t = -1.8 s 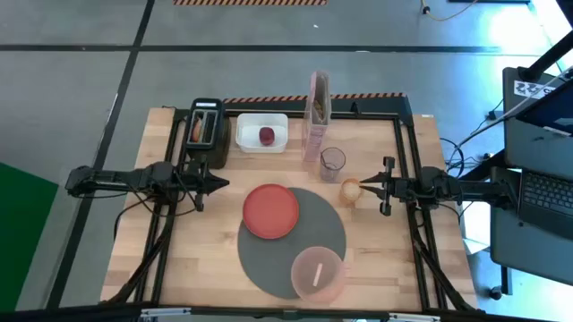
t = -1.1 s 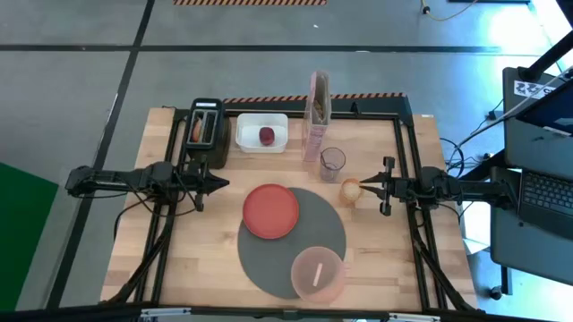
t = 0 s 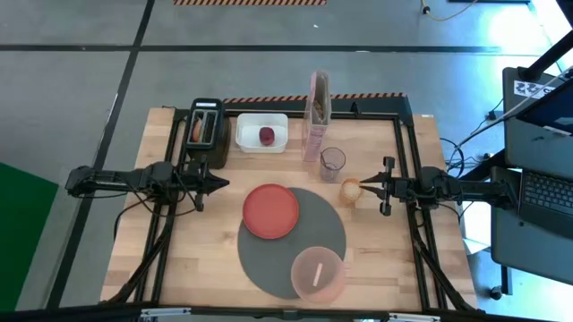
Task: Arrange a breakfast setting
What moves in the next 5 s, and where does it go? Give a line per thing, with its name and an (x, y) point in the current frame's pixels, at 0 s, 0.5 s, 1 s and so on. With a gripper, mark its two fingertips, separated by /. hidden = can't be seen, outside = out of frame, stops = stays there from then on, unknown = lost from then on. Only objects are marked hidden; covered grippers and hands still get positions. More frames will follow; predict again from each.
robot's left gripper: (230, 183)/(230, 183) (230, 183)/(230, 183) (230, 183)/(230, 183) (230, 183)/(230, 183) (229, 181)/(229, 181) (220, 172)/(220, 172) (213, 169)/(213, 169) (281, 165)/(281, 165) (320, 160)/(320, 160) (320, 160)/(320, 161) (311, 140)/(323, 159)
robot's right gripper: (359, 187)/(360, 183) (359, 187)/(360, 183) (359, 187)/(360, 183) (359, 182)/(360, 178) (362, 184)/(363, 180) (394, 190)/(395, 186) (401, 175)/(402, 170) (381, 167)/(383, 162) (358, 165)/(361, 161) (361, 159)/(363, 155) (361, 159)/(364, 155)

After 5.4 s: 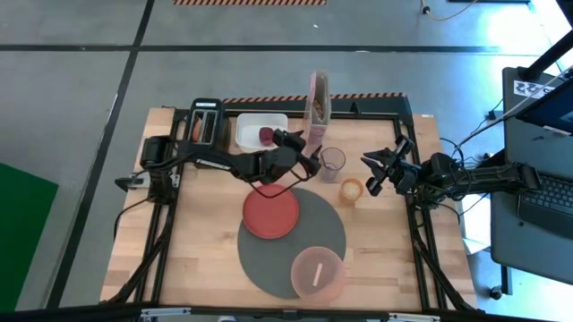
pink cereal bag: (316, 117) (316, 116) (315, 112) (310, 109) (312, 110) (320, 114) (327, 115) (327, 108) (294, 124) (257, 162) (249, 217)
robot's left gripper: (304, 131)/(322, 145) (309, 128)/(327, 140) (307, 122)/(325, 133) (303, 120)/(320, 130) (305, 122)/(316, 128) (311, 124)/(316, 128) (317, 124)/(320, 127) (313, 112)/(317, 115) (271, 121)/(274, 125) (237, 168)/(239, 172) (229, 216)/(229, 222)

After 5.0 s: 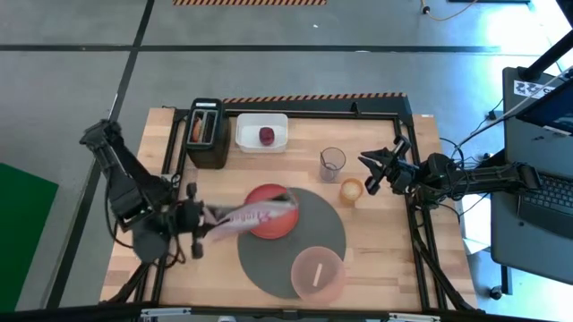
pink cereal bag: (249, 217) (247, 258) (252, 263) (257, 264) (253, 261) (250, 265) (251, 267) (253, 269) (257, 274) (256, 277) (266, 276)
robot's left gripper: (229, 216)/(229, 222) (227, 252)/(226, 257) (237, 254)/(236, 258) (242, 254)/(241, 258) (243, 252)/(240, 259) (241, 253)/(233, 269) (236, 253)/(230, 269) (239, 258)/(235, 273) (245, 260)/(241, 275) (244, 267)/(242, 275) (237, 262)/(235, 270)

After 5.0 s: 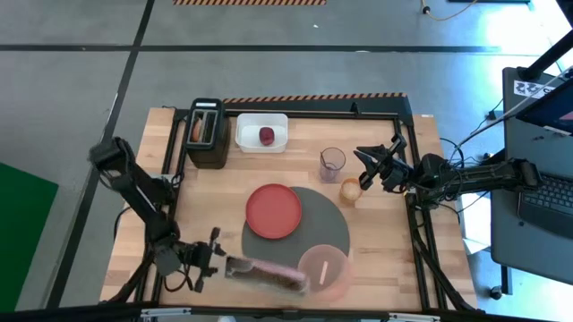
pink cereal bag: (266, 276) (260, 249) (280, 234) (289, 228) (294, 227) (293, 229) (292, 226) (295, 225) stops
robot's left gripper: (237, 262)/(235, 270) (224, 231)/(222, 239) (236, 214)/(235, 221) (251, 202)/(249, 208) (259, 199)/(255, 205) (265, 201)/(261, 206) (269, 197)/(265, 201) (275, 199)/(270, 201) stops
robot's right gripper: (354, 152)/(356, 148) (356, 143)/(359, 140) (357, 142)/(360, 138) (343, 160)/(344, 155) (343, 147)/(345, 143) stops

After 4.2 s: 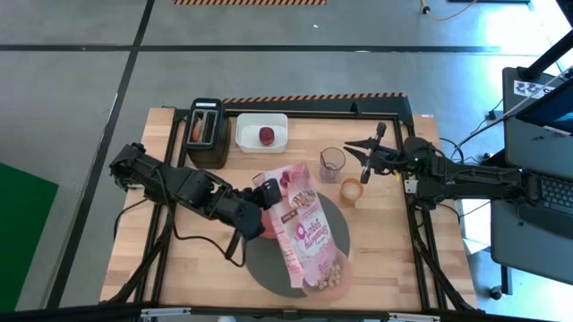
pink cereal bag: (298, 224) (299, 225) (299, 226) (300, 227) (299, 228) (299, 228) (300, 229) (299, 226) (294, 225) (289, 227) (286, 232)
robot's left gripper: (277, 198)/(273, 200) (277, 198)/(272, 200) (277, 199)/(272, 201) (279, 201)/(275, 202) (279, 201)/(275, 202) (279, 201)/(275, 202) (283, 203)/(278, 204) (281, 202)/(277, 203) (274, 206)/(270, 207) (267, 203)/(263, 205) (262, 210)/(258, 213)

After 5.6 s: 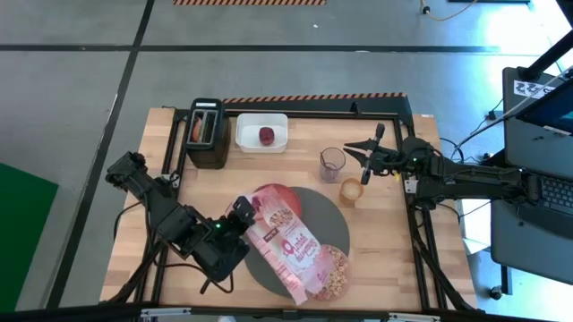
pink cereal bag: (282, 246) (292, 243) (303, 233) (301, 202) (308, 196) (335, 242) (357, 242) (360, 164) (335, 106) (338, 116) (337, 120)
robot's left gripper: (255, 221)/(251, 226) (252, 227)/(251, 231) (263, 222)/(263, 226) (261, 207)/(261, 208) (255, 187)/(255, 188) (271, 218)/(271, 218) (299, 234)/(299, 234) (300, 150)/(300, 150) (298, 123)/(298, 123) (296, 123)/(296, 123) (296, 129)/(296, 129)
robot's right gripper: (343, 149)/(344, 145) (343, 149)/(344, 145) (349, 136)/(350, 132) (362, 127)/(365, 124) (366, 131)/(369, 127) (366, 131)/(369, 127) (366, 132)/(368, 128) (371, 130)/(373, 127) (371, 141)/(374, 137) (374, 144)/(386, 120) (355, 138)/(365, 106)

